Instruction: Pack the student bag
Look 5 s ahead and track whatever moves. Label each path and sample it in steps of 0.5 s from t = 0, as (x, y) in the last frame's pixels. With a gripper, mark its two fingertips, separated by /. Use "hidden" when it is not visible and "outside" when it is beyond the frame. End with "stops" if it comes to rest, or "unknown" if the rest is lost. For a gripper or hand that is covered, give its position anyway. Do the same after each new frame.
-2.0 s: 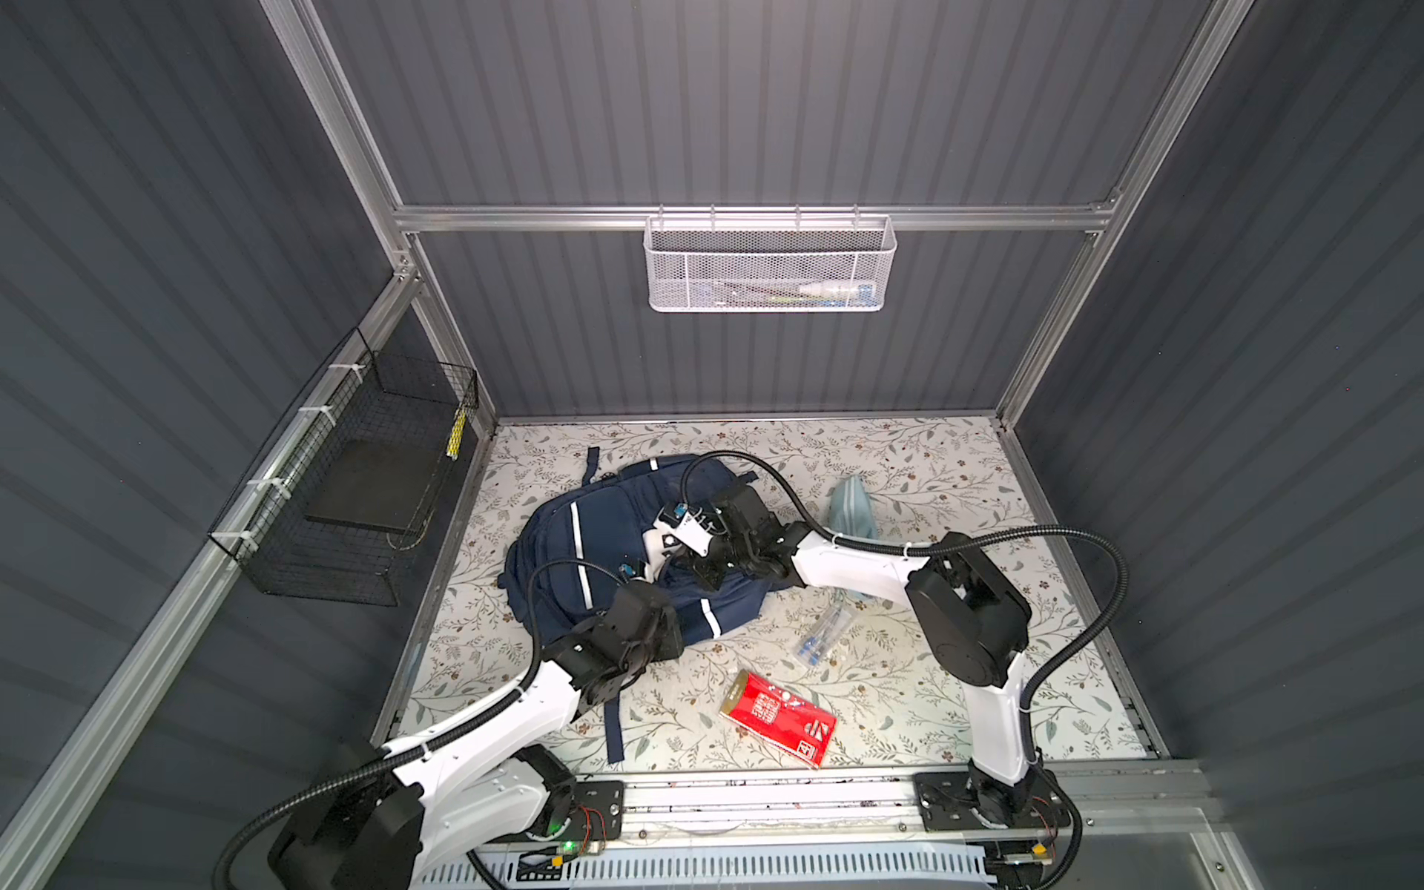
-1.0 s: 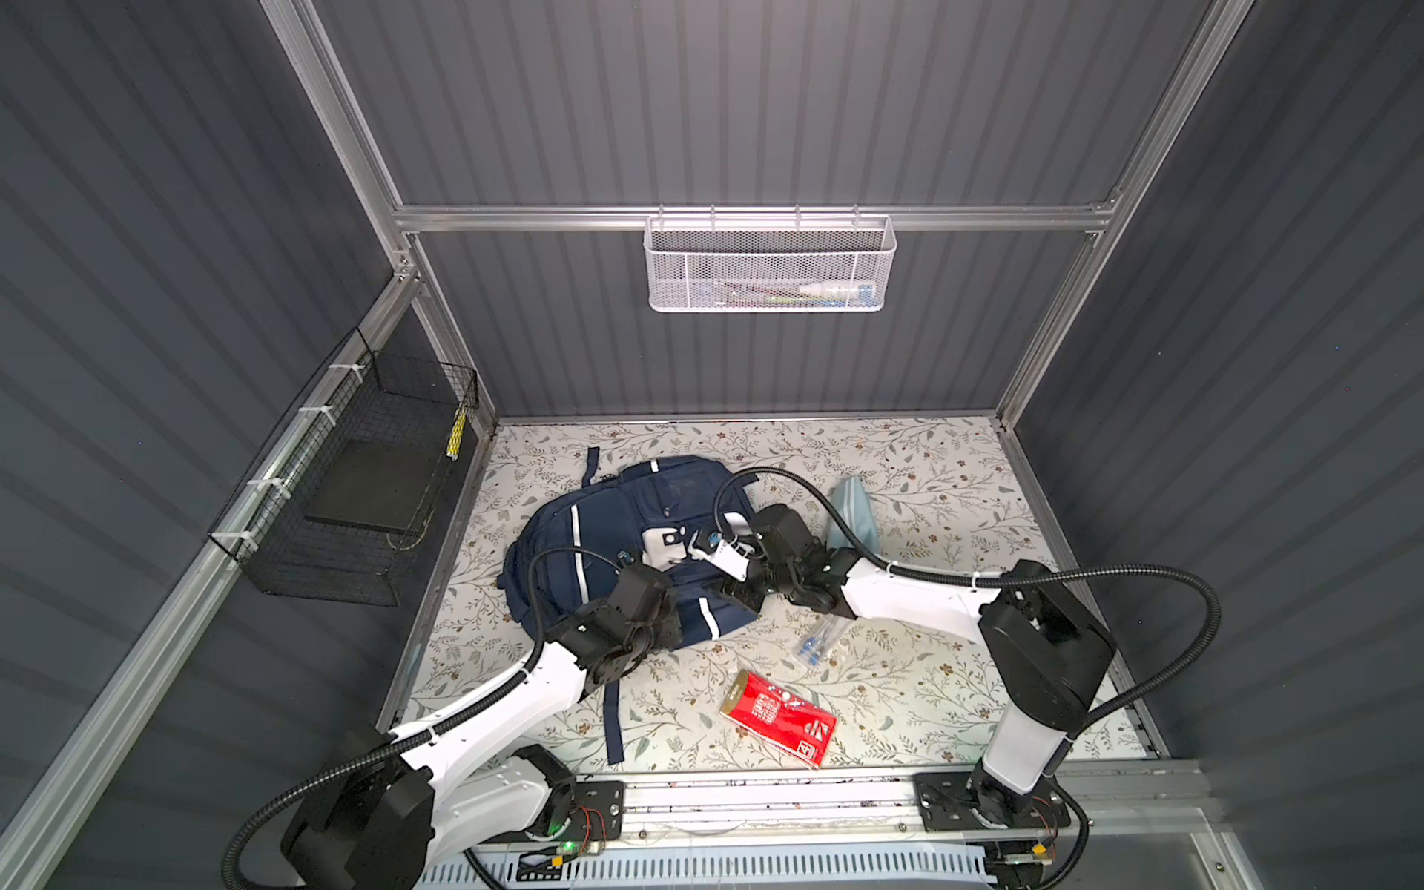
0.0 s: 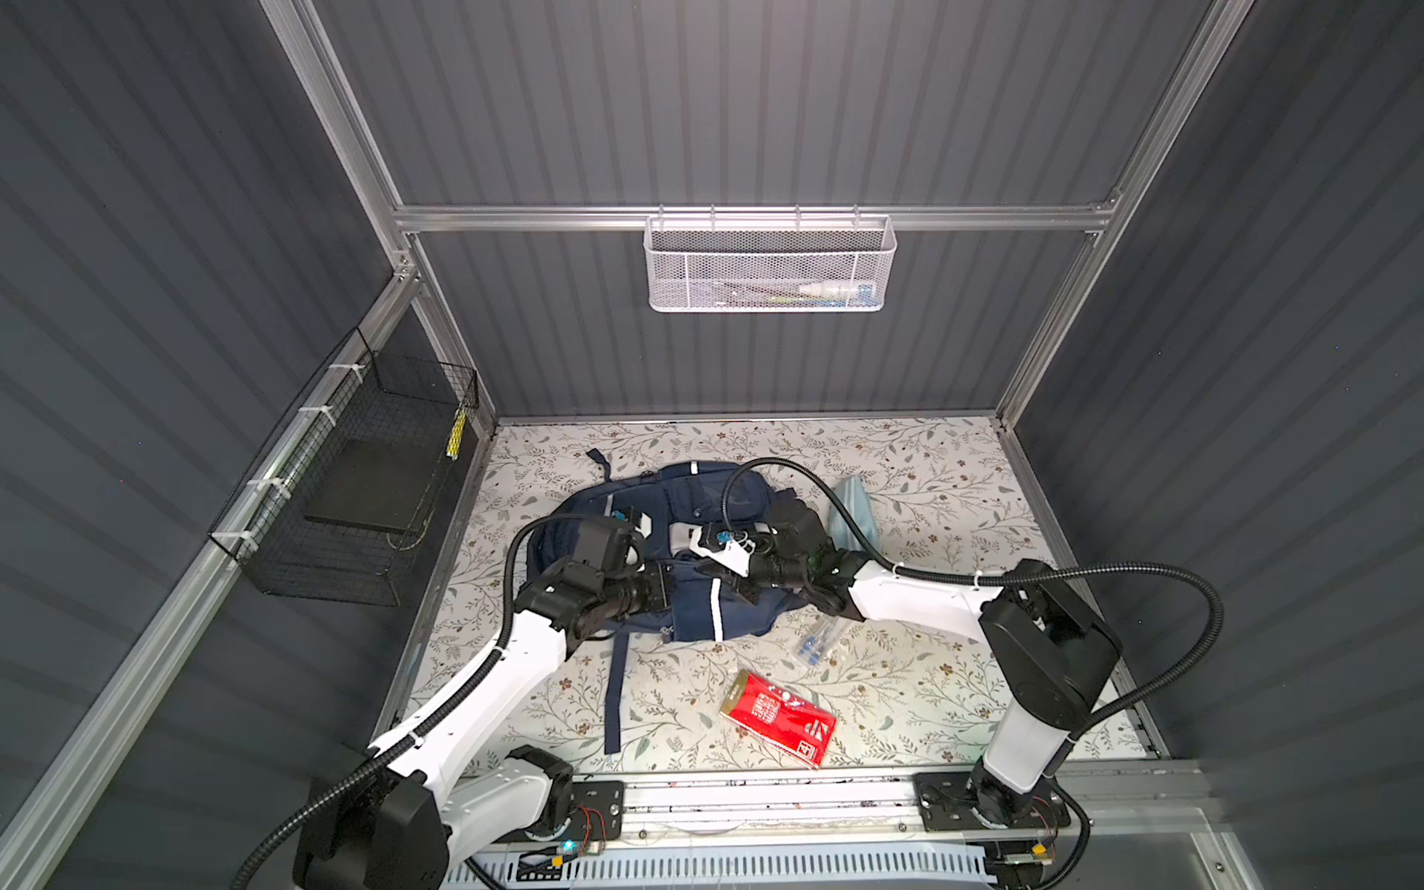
navy blue backpack: (665, 550) (700, 535) (695, 539) (692, 541) (692, 541) (692, 541) (685, 547) stops
left gripper: (665, 581)/(668, 594) (631, 575)/(634, 586) (668, 586)/(673, 597) (691, 583)/(698, 594) (684, 582)/(692, 593) (696, 585)/(703, 596) (708, 578)/(714, 590) (710, 574)/(716, 585) (674, 578)/(679, 592) (669, 582)/(671, 596) (666, 592)/(668, 605)

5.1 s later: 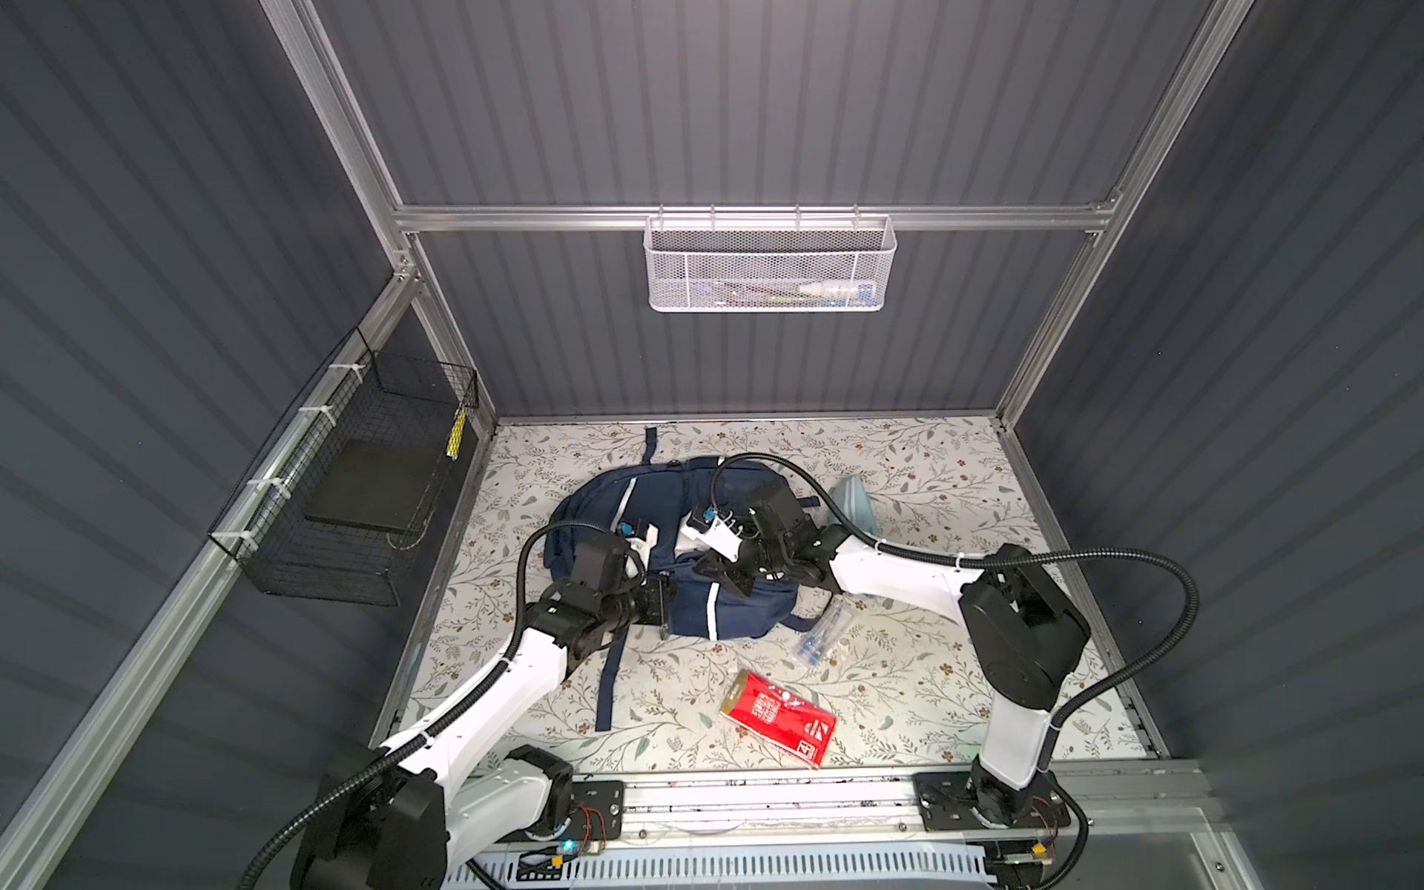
left gripper: (665, 594)/(668, 607) (645, 581)/(647, 593) (664, 588)/(666, 599) (675, 598)/(677, 609) (674, 595)/(676, 606) (662, 587)/(664, 599) (650, 580)/(652, 591) (681, 593)/(683, 607) (679, 590)/(681, 604) (651, 581)/(653, 594) (636, 580)/(639, 591)
right gripper: (701, 567)/(708, 556) (701, 558)/(708, 547) (715, 563)/(721, 552) (721, 591)/(725, 580) (706, 595)/(710, 584) (718, 575)/(722, 564) (730, 556)/(734, 545) (735, 574)/(739, 563) (716, 594)/(718, 583) (726, 592)/(728, 580) (740, 587)/(743, 576)

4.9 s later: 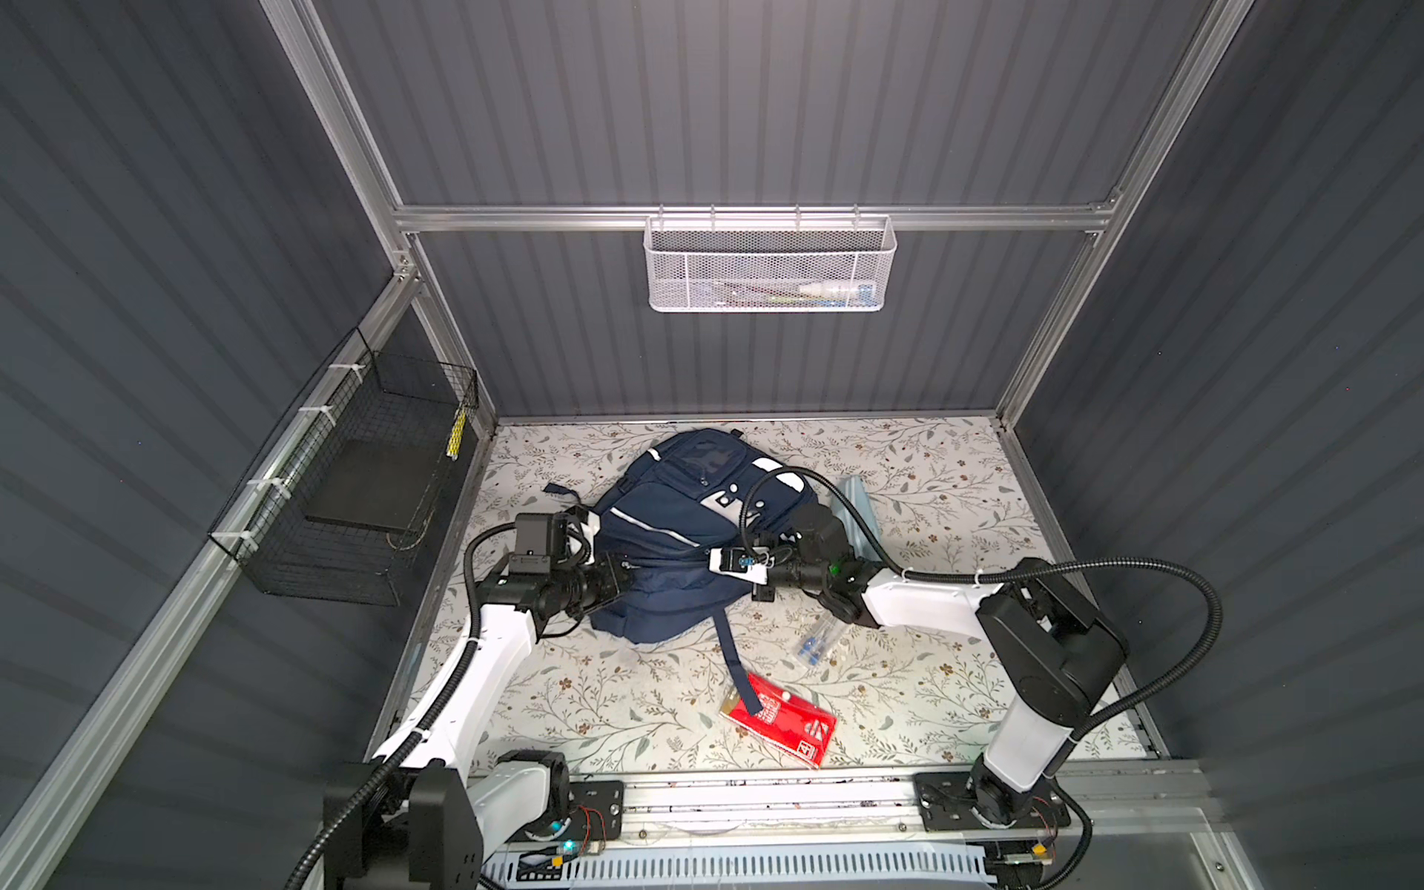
left gripper: (625, 574)/(627, 585) (667, 597)/(669, 608) (692, 596)/(694, 607) (689, 595)/(691, 605) (648, 582)/(648, 591) (664, 589)/(666, 598) (686, 592)/(688, 603) (661, 583)/(663, 592) (644, 588)/(645, 597) (639, 606)/(641, 617) (640, 598)/(642, 609)
right gripper: (739, 585)/(741, 574) (745, 594)/(749, 582) (723, 605)/(728, 594) (722, 602)/(726, 591) (731, 597)/(734, 586) (732, 580)/(736, 569) (715, 595)/(720, 584) (726, 594)/(730, 583) (724, 597)/(728, 586) (679, 617)/(684, 606) (682, 614)/(686, 603)

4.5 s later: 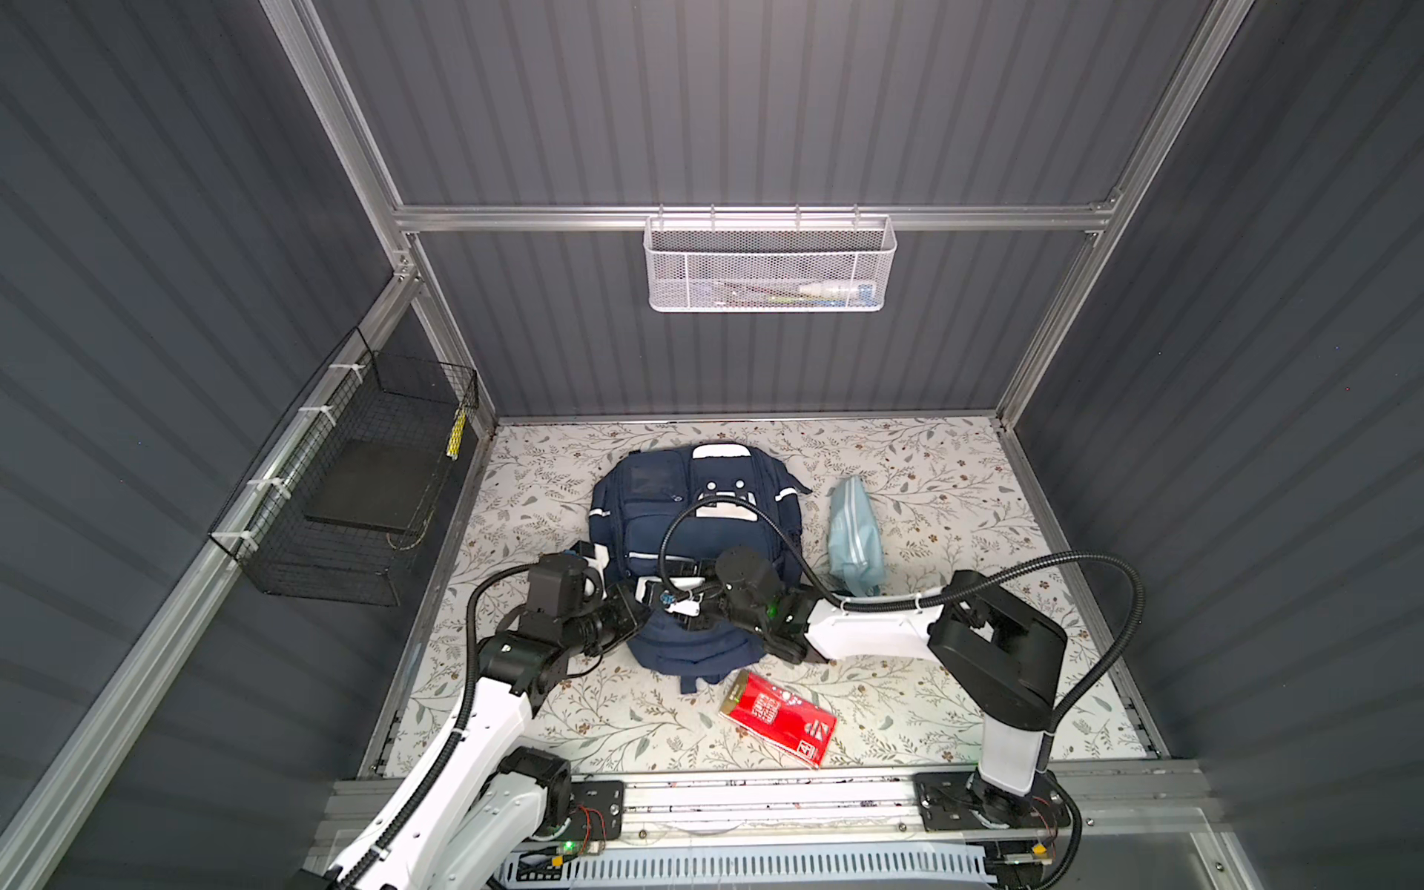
red flat package: (779, 714) (784, 723) (789, 731) stops
left gripper: (639, 607)/(641, 619) (640, 597)/(642, 608) (642, 587)/(644, 598) (651, 584)/(653, 596) (670, 594)/(671, 605) (690, 603)/(690, 614) (661, 605)/(663, 616) (649, 576)/(651, 585) (620, 575)/(624, 584) (667, 554)/(668, 576) (713, 569)/(707, 595)
right gripper: (676, 619)/(681, 607) (682, 613)/(686, 602) (688, 608)/(691, 597) (696, 604)/(699, 593) (708, 600)/(711, 589) (719, 596)/(723, 585) (721, 599)/(725, 587) (717, 595)/(721, 583) (712, 588)/(716, 577) (732, 592)/(743, 574) (758, 648)/(774, 633)

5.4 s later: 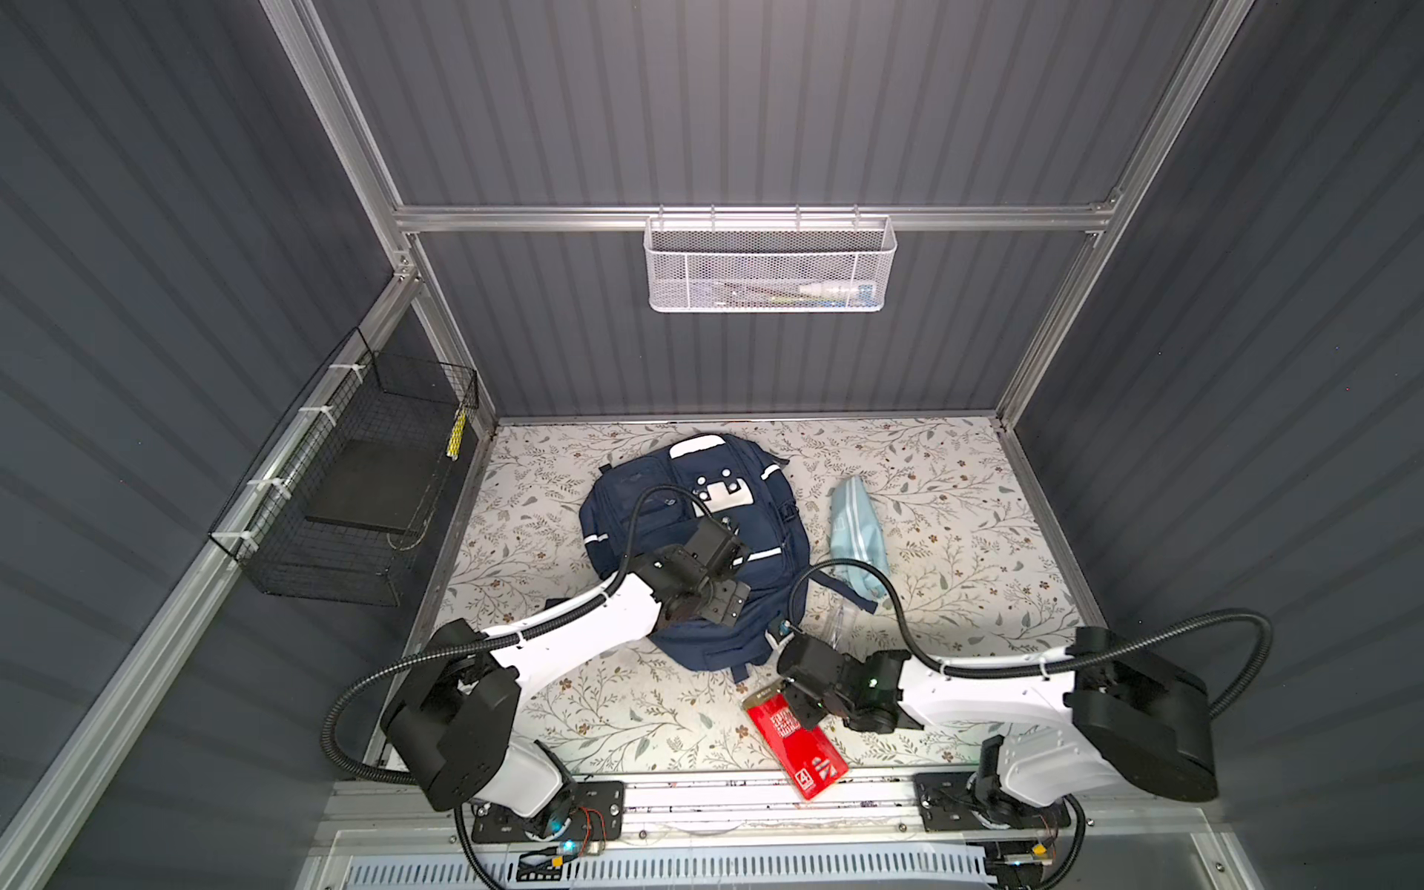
red flat package: (797, 739) (813, 699) stops
light blue pencil pouch: (854, 534) (854, 534) (854, 534) (854, 534) (856, 535) (859, 537) (861, 538) (858, 537) (818, 536) hidden hidden
left gripper: (743, 587)/(732, 614) (741, 581)/(730, 612) (743, 579)/(730, 610) (759, 580)/(742, 606) (762, 581)/(745, 604) (760, 581)/(744, 602) (759, 581)/(743, 601) (754, 574)/(742, 590) (755, 508)/(748, 520) (743, 481)/(738, 494) (735, 504)/(729, 517)
right gripper: (779, 699)/(797, 688) (776, 666)/(794, 652) (827, 615)/(830, 591) (858, 578)/(858, 551) (866, 569)/(866, 546) (870, 565)/(870, 547) (874, 561)/(874, 547) (870, 556)/(871, 543) (831, 552)/(833, 539) (751, 541)/(754, 528) (742, 551)/(741, 531)

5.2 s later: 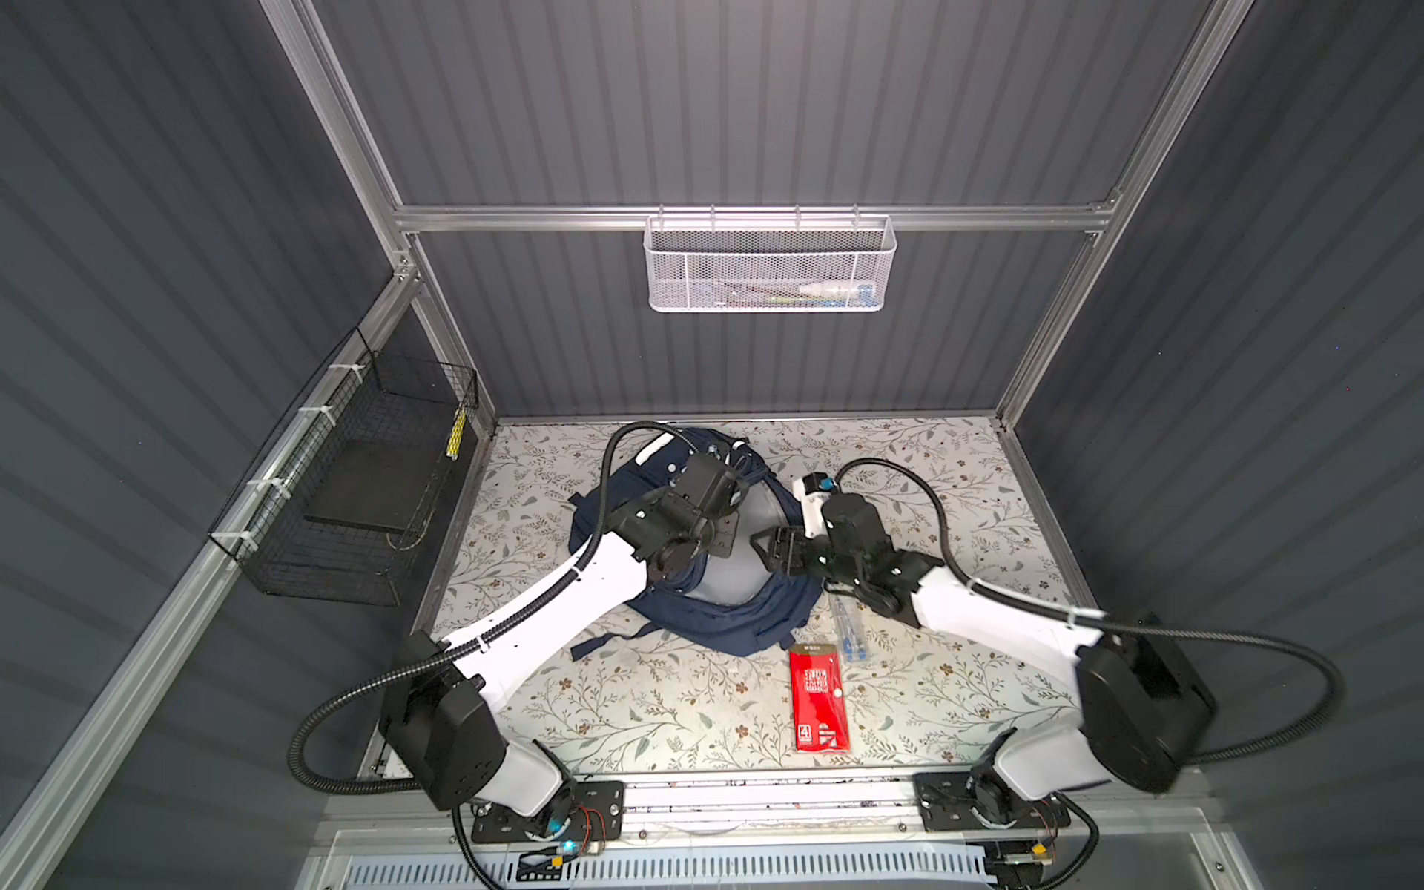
red flat package: (819, 696) (819, 696) (819, 696) (819, 696) (819, 696) (819, 696) (819, 696) (819, 696) (809, 697) (793, 698) (779, 695)
clear plastic pen case: (850, 627) (850, 627) (850, 627) (852, 618) (821, 567) (770, 514) hidden hidden hidden hidden hidden
left gripper: (734, 521)/(728, 534) (736, 545)/(731, 558) (740, 557)/(734, 570) (738, 558)/(732, 571) (729, 545)/(724, 558) (722, 529)/(717, 543) (724, 534)/(720, 548) (738, 554)/(732, 568) (747, 573)/(740, 586) (753, 592)/(746, 606) (752, 602)/(746, 615)
right gripper: (759, 561)/(754, 536) (827, 652)/(827, 625) (841, 659)/(843, 636) (844, 639)/(845, 623) (816, 590)/(816, 577) (760, 545)/(760, 529) (740, 555)/(740, 534) (797, 613)/(799, 589) (815, 662)/(816, 642) (805, 667)/(807, 654) (794, 659)/(797, 649)

